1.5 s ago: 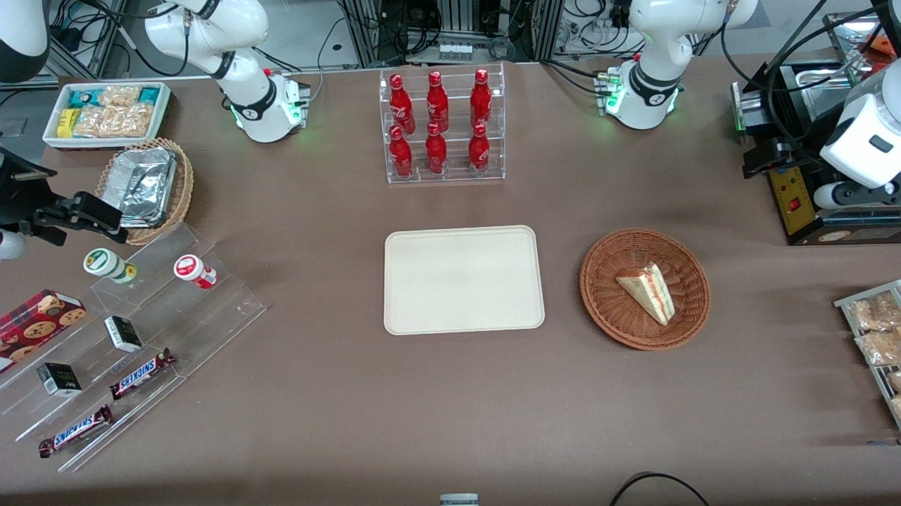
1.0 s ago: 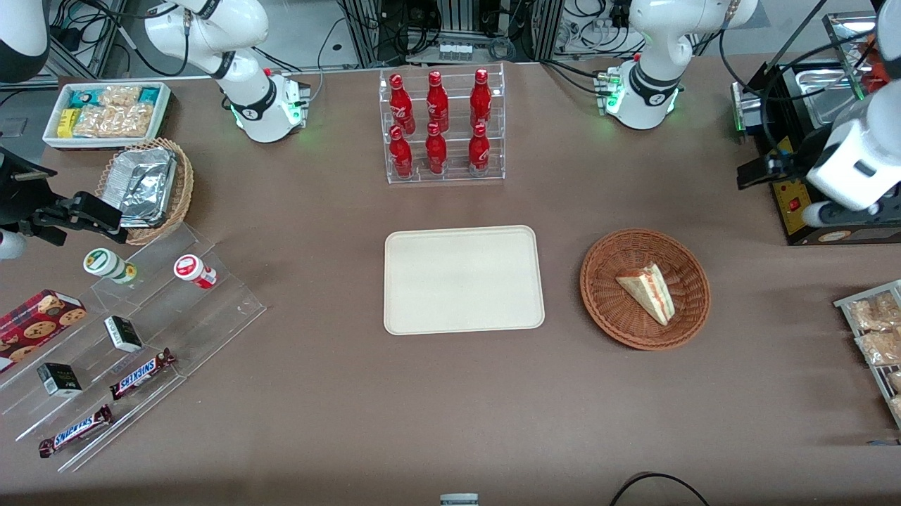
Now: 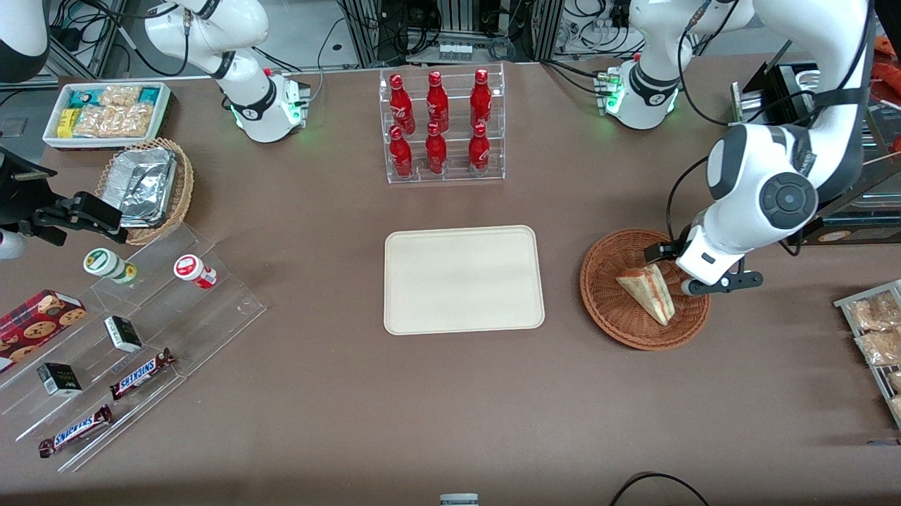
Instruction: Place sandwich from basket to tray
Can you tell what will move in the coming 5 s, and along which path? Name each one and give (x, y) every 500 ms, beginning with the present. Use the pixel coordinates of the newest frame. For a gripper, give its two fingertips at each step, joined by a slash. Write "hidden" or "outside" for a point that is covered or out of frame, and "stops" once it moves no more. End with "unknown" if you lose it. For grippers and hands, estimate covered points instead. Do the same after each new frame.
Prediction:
triangular sandwich: (648, 292) (648, 292) (648, 292) (648, 292) (648, 292) (648, 288) (649, 283) (582, 279) (527, 279) (479, 281) (466, 282)
gripper: (653, 260)/(694, 253) (640, 275)/(674, 254) (637, 285)/(663, 257) (635, 289)/(661, 262) (634, 292)/(656, 268) (642, 285)/(647, 279) (654, 267)/(661, 262) (584, 270)/(591, 268) (510, 266)/(516, 264) (471, 265)/(477, 263) (458, 265)/(464, 263)

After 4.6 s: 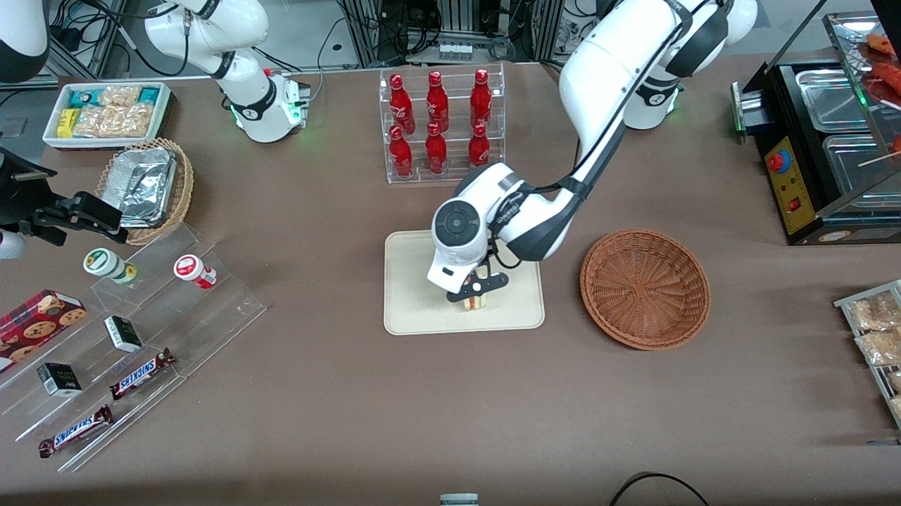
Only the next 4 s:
gripper: (467, 264)/(473, 262) (457, 265)/(463, 263) (457, 267)/(465, 264) (441, 274)/(473, 263) (451, 284)/(489, 268) (510, 274)/(552, 254) (589, 269)/(636, 253) (652, 244)/(703, 232) (705, 209)/(759, 202)

